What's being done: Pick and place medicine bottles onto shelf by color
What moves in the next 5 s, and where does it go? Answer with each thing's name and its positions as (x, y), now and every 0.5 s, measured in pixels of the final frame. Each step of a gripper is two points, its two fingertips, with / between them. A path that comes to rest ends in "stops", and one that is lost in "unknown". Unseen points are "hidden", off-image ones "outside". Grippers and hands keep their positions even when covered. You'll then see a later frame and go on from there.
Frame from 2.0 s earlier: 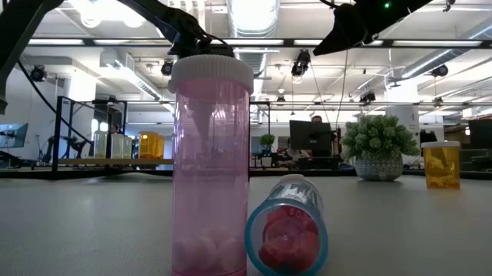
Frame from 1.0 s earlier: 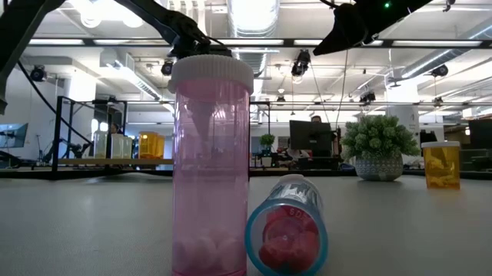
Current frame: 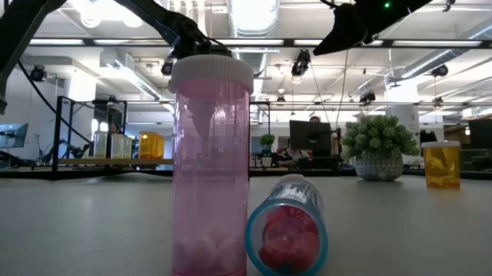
robot's left gripper: (198, 140)/(202, 141) (198, 140)/(202, 140) (199, 140)/(204, 140) (206, 107)/(212, 103) (209, 54)/(218, 41) (201, 37)/(208, 16) outside outside outside (237, 37)/outside (249, 96)/outside

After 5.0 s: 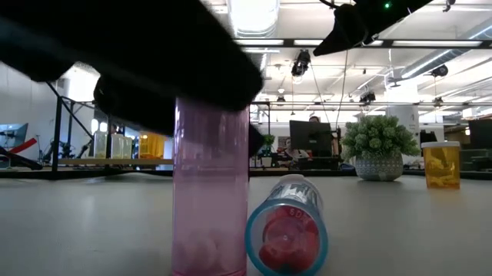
pink medicine bottle with white cap: (211, 166) (226, 142) (222, 124) (195, 115) (173, 117) (170, 139) (170, 144) stops
blue medicine bottle with red pills: (287, 225) (307, 225) (316, 225) (311, 225) stops
robot's left gripper: (250, 93)/outside (266, 41)/outside outside (220, 62)/(226, 54) (177, 107)/(184, 106) (173, 128)/(180, 126) (172, 136)/(179, 135) (171, 137)/(178, 136) (169, 135)/(179, 134) (173, 106)/(182, 103) (192, 62)/(198, 55)

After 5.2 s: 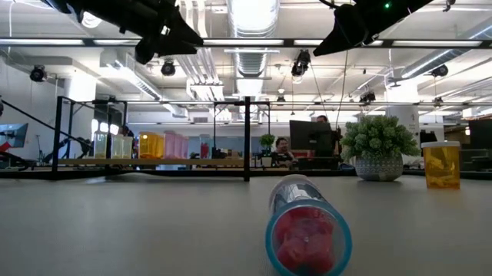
blue medicine bottle with red pills: (307, 225) (307, 225) (307, 225) (307, 225) (307, 225) (307, 225) (307, 225) (307, 225) (335, 226) (381, 226) (394, 223)
robot's left gripper: (196, 52)/(201, 44) (203, 33)/(207, 23) outside outside outside outside outside outside outside stops
robot's right gripper: (314, 51)/(321, 51) (314, 51)/(321, 51) (308, 39)/(317, 51) (304, 5)/(308, 34) outside/(282, 19) (271, 49)/(300, 94) (273, 109)/(333, 137) (219, 173)/(308, 200) (258, 217)/(364, 243) (311, 268)/outside outside

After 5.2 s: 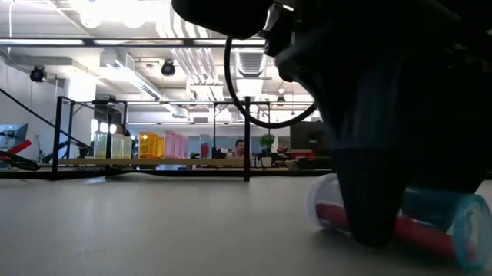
blue medicine bottle with red pills: (400, 222) (359, 142) (278, 2) hidden hidden hidden hidden hidden hidden (261, 1) (258, 4)
robot's right gripper: outside (319, 126)/(349, 147) outside/(280, 14) outside outside outside outside outside outside outside outside

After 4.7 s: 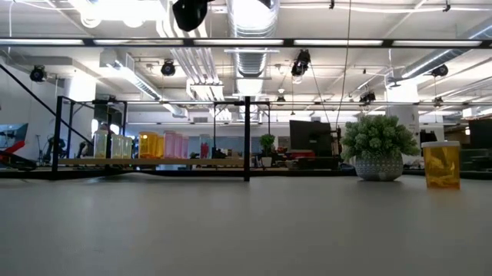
blue medicine bottle with red pills: (261, 1) (255, 8) (247, 31) (229, 66) (207, 106) (204, 125) (200, 134) (201, 137) (200, 142) stops
robot's left gripper: outside (248, 1)/outside (246, 21)/(250, 11) (226, 66)/(231, 59) (202, 96)/(207, 92) (204, 119)/(206, 117) (198, 127)/(200, 126) (201, 128)/(204, 127) (196, 135)/(198, 134) (200, 135)/(202, 135) (200, 135)/(203, 134)
robot's right gripper: outside outside outside (362, 27)/(363, 42) (363, 50)/(368, 64) stops

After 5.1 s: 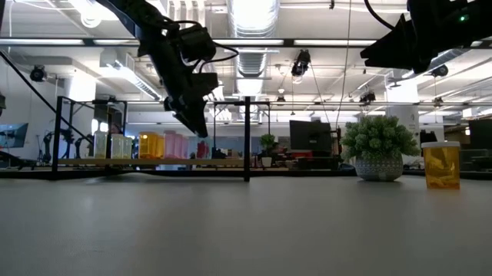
robot's left gripper: (199, 135)/(203, 134) (200, 135)/(204, 134) (202, 128)/(207, 127) (205, 100)/(212, 96) (206, 55)/(213, 48) (212, 45)/(218, 37) (213, 46)/(219, 38) (215, 42)/(221, 34) stops
robot's right gripper: (363, 51)/(367, 60) (363, 51)/(367, 60) (363, 51)/(367, 60) (363, 51)/(367, 60) (363, 51)/(367, 60) (363, 52)/(367, 61) (355, 12)/(358, 34) outside/(361, 20) outside/(365, 4) outside (353, 30)/(372, 44)

